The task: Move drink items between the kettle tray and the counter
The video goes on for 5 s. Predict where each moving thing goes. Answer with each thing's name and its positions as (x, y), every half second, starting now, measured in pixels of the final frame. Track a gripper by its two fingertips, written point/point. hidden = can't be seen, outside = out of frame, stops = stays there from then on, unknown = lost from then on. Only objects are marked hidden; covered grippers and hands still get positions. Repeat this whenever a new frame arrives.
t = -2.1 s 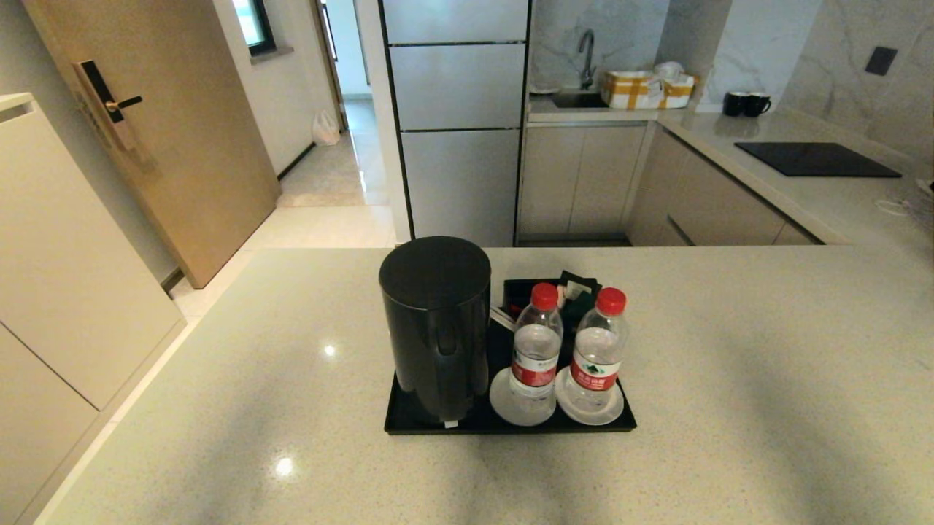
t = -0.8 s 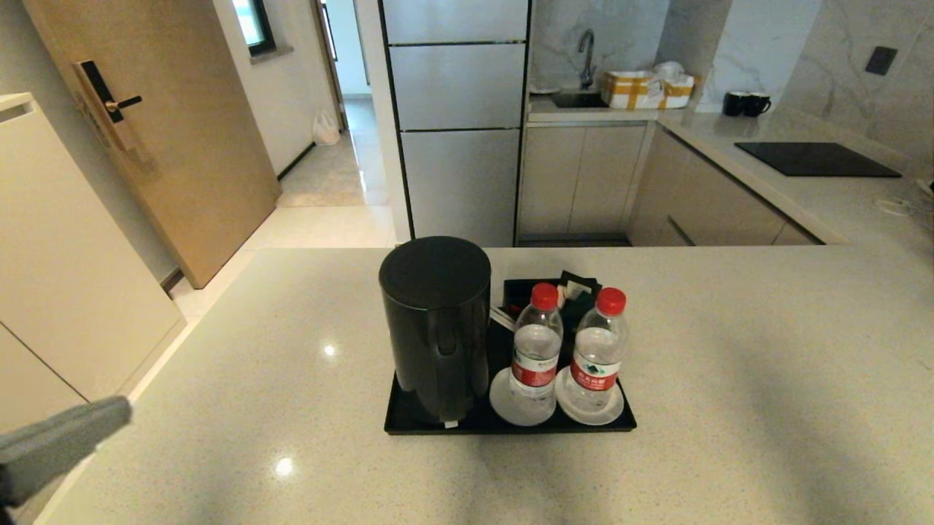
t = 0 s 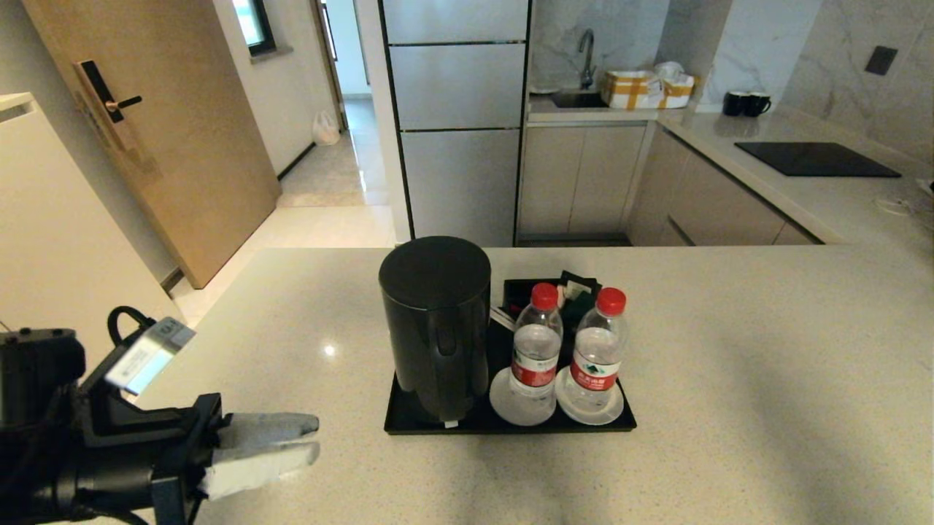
black electric kettle: (438, 331) (438, 331) (443, 324) (448, 316) (447, 316) (448, 316) (450, 315) (449, 317) (442, 320) (414, 319) (363, 312)
robot's left gripper: (318, 391)/(322, 411) (364, 364)/(372, 420) (413, 326)/(440, 386) (441, 292)/(481, 342) (453, 312)/(491, 371) (480, 298)/(524, 355) (502, 304)/(532, 340) (512, 315)/(523, 328) (510, 306)/(520, 318) (505, 285)/(516, 299) (467, 269)/(477, 282)

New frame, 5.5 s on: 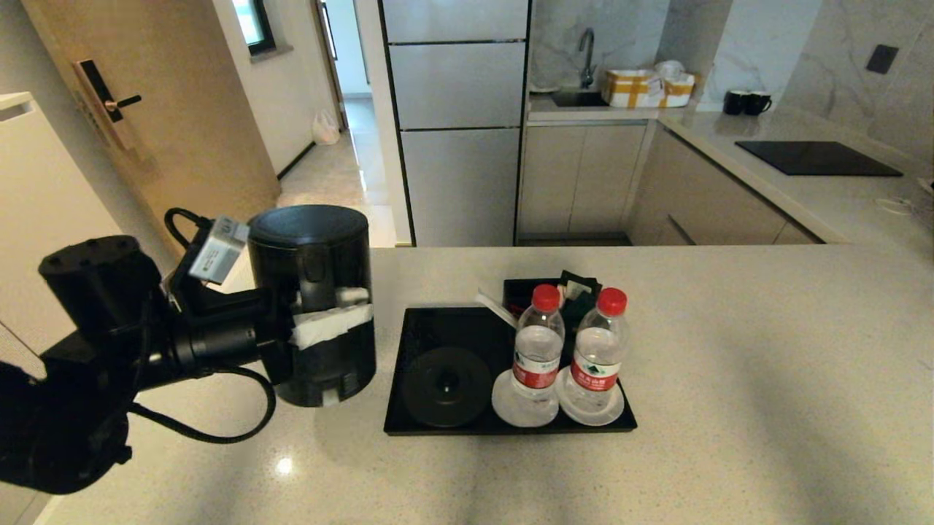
black electric kettle: (315, 305) (274, 338) (268, 346) (273, 342) stops
robot's left gripper: (366, 263)/(372, 275) (312, 300)/(316, 313) (304, 315)/(308, 327) (313, 338)/(316, 349) (311, 331)/(321, 360) (303, 335)/(317, 378) (279, 347)/(297, 393) (249, 360)/(271, 403) (227, 391)/(245, 422) (228, 448)/(228, 451) outside

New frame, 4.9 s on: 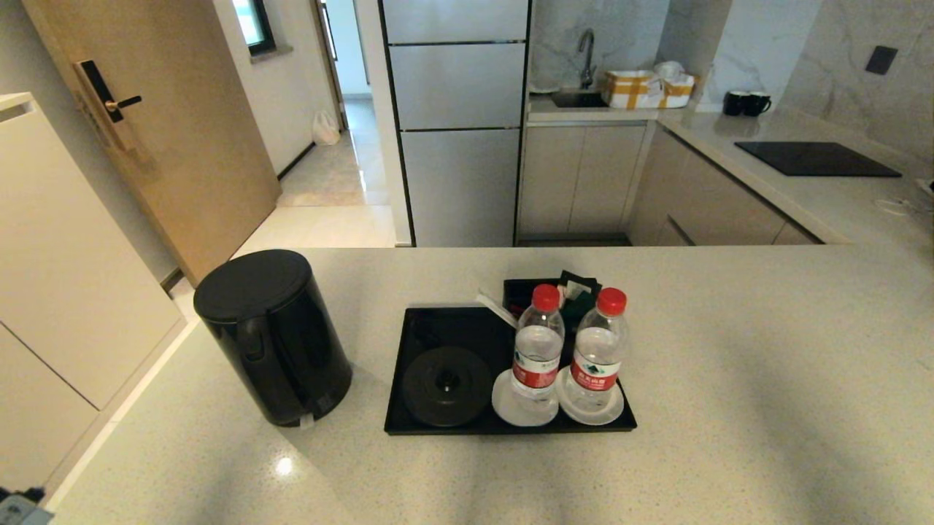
robot's right gripper: outside outside outside outside (831, 375)/(833, 375) (668, 345)/(688, 340) (622, 369)/(669, 353) (591, 361)/(646, 336) (570, 358)/(630, 332) (572, 347)/(607, 333) (574, 339)/(603, 328)

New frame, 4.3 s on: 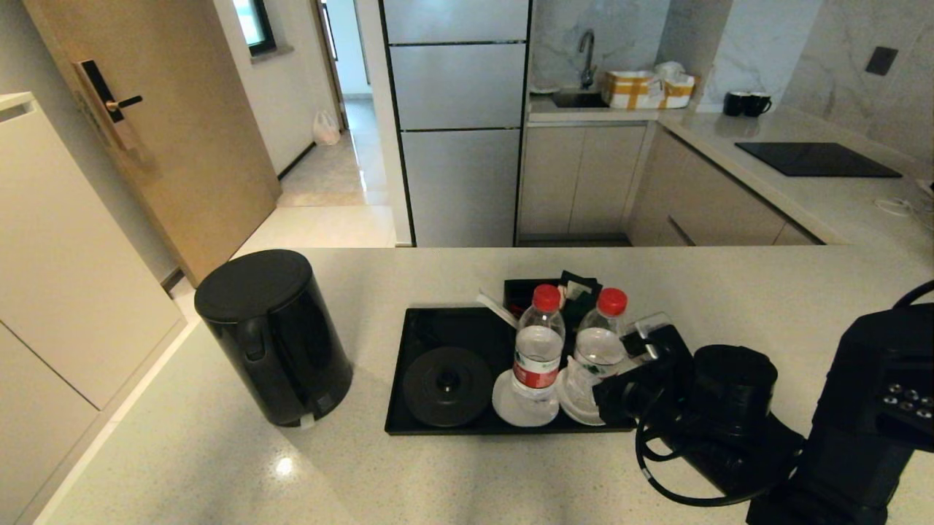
red-capped water bottle: (598, 353) (594, 342) (600, 334) (646, 300) (693, 298) (702, 321) (704, 334) stops
robot's right gripper: (567, 355)/(615, 334) (573, 338)/(601, 328) (578, 330)/(607, 320) (608, 295)/(639, 287) (673, 285)/(707, 281) (679, 308)/(711, 306) (676, 336)/(708, 334) (667, 342)/(719, 338) (675, 341)/(739, 336) (705, 372)/(781, 364) (773, 396)/(818, 391)

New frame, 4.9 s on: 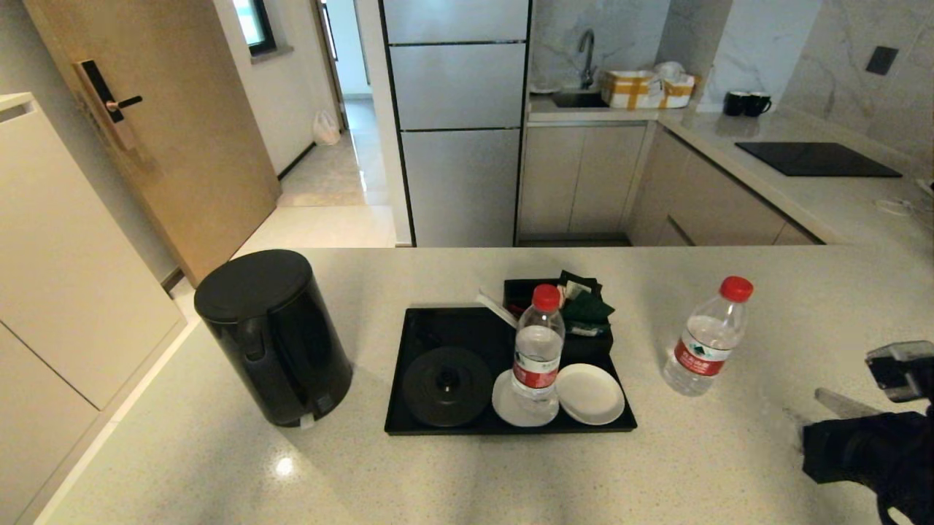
red-capped water bottle: (706, 338) (706, 338) (706, 338) (706, 338) (706, 338) (706, 338) (707, 337) (708, 329) (708, 309) (651, 317) (615, 332)
robot's right gripper: (749, 387)/(806, 380) (826, 442)/(828, 442) (828, 437)/(830, 437) (769, 360)/(797, 359) (712, 355)/(768, 351) (678, 330)/(742, 327) (665, 325)/(730, 324) (671, 309)/(705, 310) (669, 287)/(701, 286) (593, 289)/(626, 282) (580, 314)/(612, 304)

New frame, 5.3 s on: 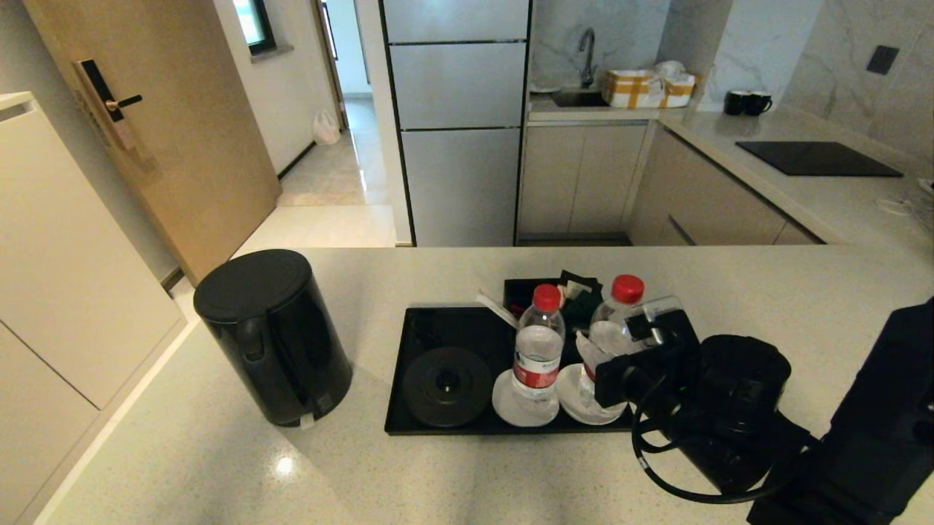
robot's right gripper: (577, 329)/(609, 319) (572, 334)/(602, 324) (571, 336)/(601, 327) (562, 339)/(606, 326) (566, 331)/(622, 316) (579, 323)/(645, 306) (602, 317)/(674, 298) (648, 302)/(716, 285) (814, 344)/(817, 344) outside outside

